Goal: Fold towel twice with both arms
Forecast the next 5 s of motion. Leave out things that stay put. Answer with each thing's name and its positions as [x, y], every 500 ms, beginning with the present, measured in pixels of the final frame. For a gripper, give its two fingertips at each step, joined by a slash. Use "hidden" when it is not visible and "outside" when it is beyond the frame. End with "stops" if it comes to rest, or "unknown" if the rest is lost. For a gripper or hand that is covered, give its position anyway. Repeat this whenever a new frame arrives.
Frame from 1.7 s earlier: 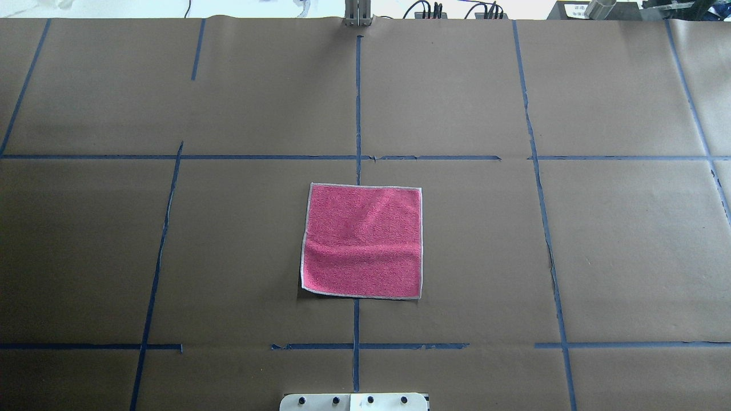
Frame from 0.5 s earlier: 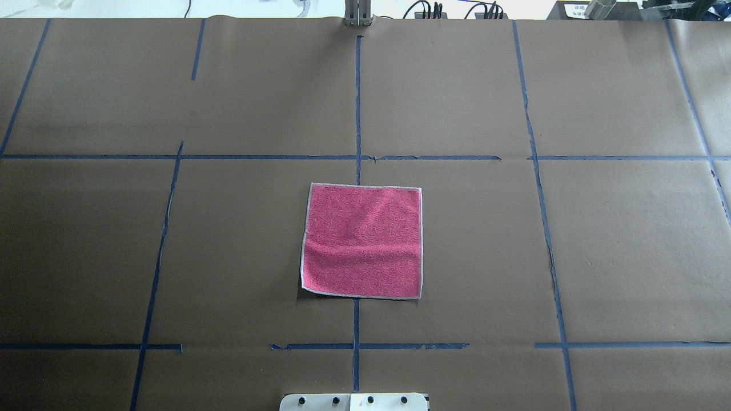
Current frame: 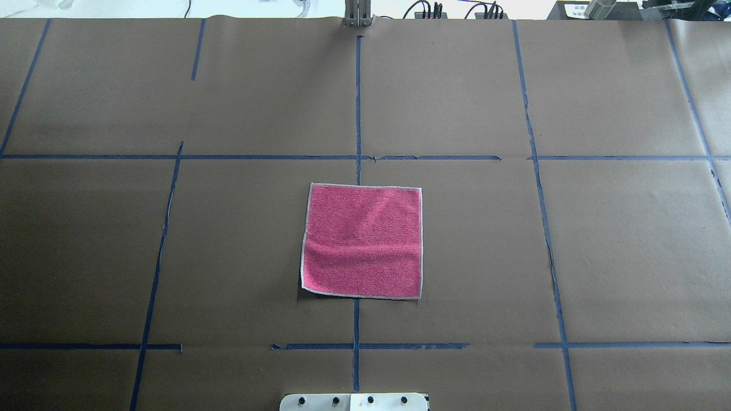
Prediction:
robot's left gripper: outside outside outside [38, 178]/[82, 175] [194, 226]/[239, 214] [236, 246]/[281, 233] [238, 248]/[283, 234] [237, 247]/[282, 232] [237, 247]/[281, 232] [250, 262]/[294, 245] [271, 281]/[312, 264]
robot's right gripper: outside [719, 205]/outside [579, 208]/[620, 213] [480, 242]/[523, 252] [411, 276]/[454, 292] [398, 279]/[435, 297] [401, 282]/[431, 297] [407, 291]/[426, 300] [415, 294]/[419, 296] stops

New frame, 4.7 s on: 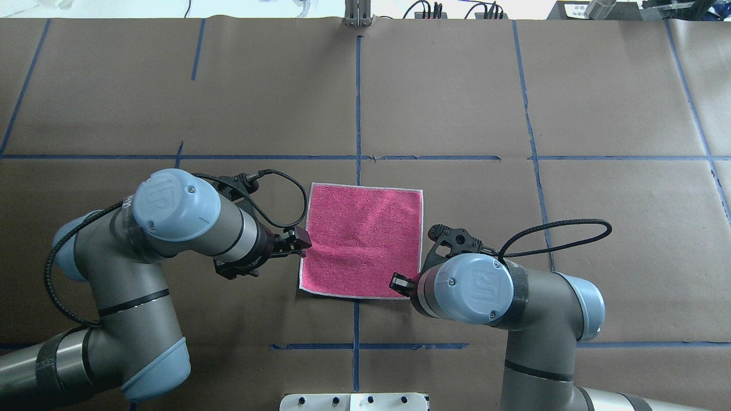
pink and grey towel: [363, 241] [364, 240] [364, 240] [364, 240] [364, 240] [364, 241] [367, 248] [367, 242] [367, 232] [367, 223] [367, 219]
robot's left gripper: [258, 270]/[301, 253] [276, 287]/[315, 270] [290, 292]/[313, 282] [295, 294]/[310, 288] [299, 293]/[307, 289] [306, 291]/[307, 290] [314, 295]/[314, 295] [319, 280]/[319, 280] [321, 234]/[321, 234] [316, 209]/[316, 209] [312, 205]/[312, 205]
robot's right gripper: [415, 295]/[415, 295] [416, 291]/[416, 291] [417, 290]/[417, 290] [418, 288]/[418, 289] [418, 288]/[419, 288] [419, 288]/[419, 288] [423, 295]/[423, 295] [424, 272]/[424, 272] [419, 221]/[419, 221] [416, 196]/[416, 196] [419, 192]/[419, 192]

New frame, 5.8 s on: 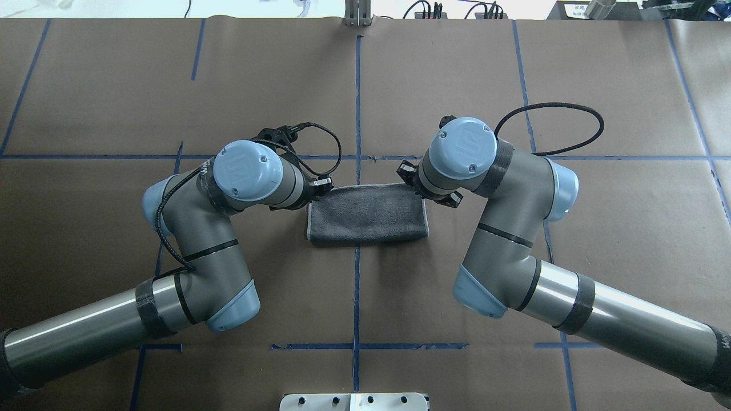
pink and grey towel: [368, 213] [368, 213] [368, 213] [368, 213] [368, 213] [368, 213] [368, 213] [368, 213] [369, 213] [370, 212] [383, 213]
robot's left gripper: [310, 199]/[314, 197] [306, 196]/[329, 187] [305, 187]/[330, 177] [303, 184]/[329, 174] [304, 208]/[329, 195] [303, 236]/[329, 222] [299, 248]/[325, 234] [306, 246]/[318, 239] [309, 244]/[316, 241] [317, 235]/[317, 235] [345, 215]/[345, 215]
robot's right gripper: [420, 192]/[422, 193] [409, 190]/[430, 203] [403, 213]/[429, 229] [409, 224]/[435, 240] [417, 208]/[447, 228] [428, 186]/[464, 212] [432, 185]/[467, 211] [432, 185]/[467, 212] [432, 186]/[468, 212] [438, 185]/[474, 212] [481, 178]/[519, 204]

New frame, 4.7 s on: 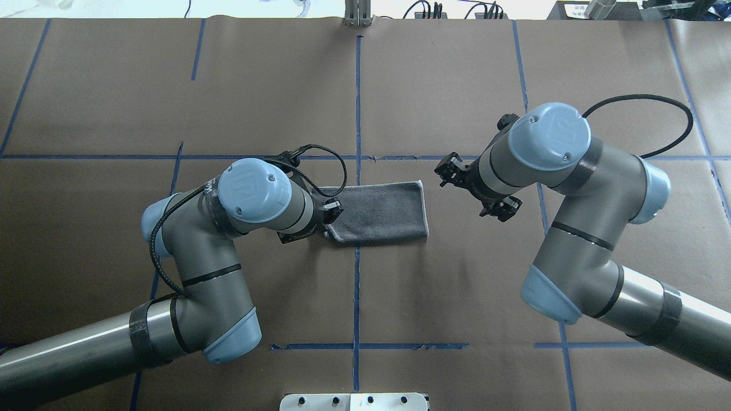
pink and grey towel: [373, 212] [387, 214] [399, 214] [409, 212] stops
robot's left gripper: [323, 228]/[323, 228] [362, 209]/[362, 209] [413, 213]/[413, 213] [440, 210]/[442, 209] [434, 205]/[463, 194] [383, 190]/[425, 175] [299, 174]/[342, 169] [207, 154]/[248, 158] [103, 133]/[143, 147] outside outside
robot's right gripper: [446, 183]/[482, 210] [498, 176]/[537, 202] [525, 175]/[565, 200] [537, 175]/[577, 201] [544, 178]/[584, 204] [548, 180]/[590, 205] [565, 177]/[608, 199] [608, 169]/[655, 184] [668, 166]/[715, 171] outside outside

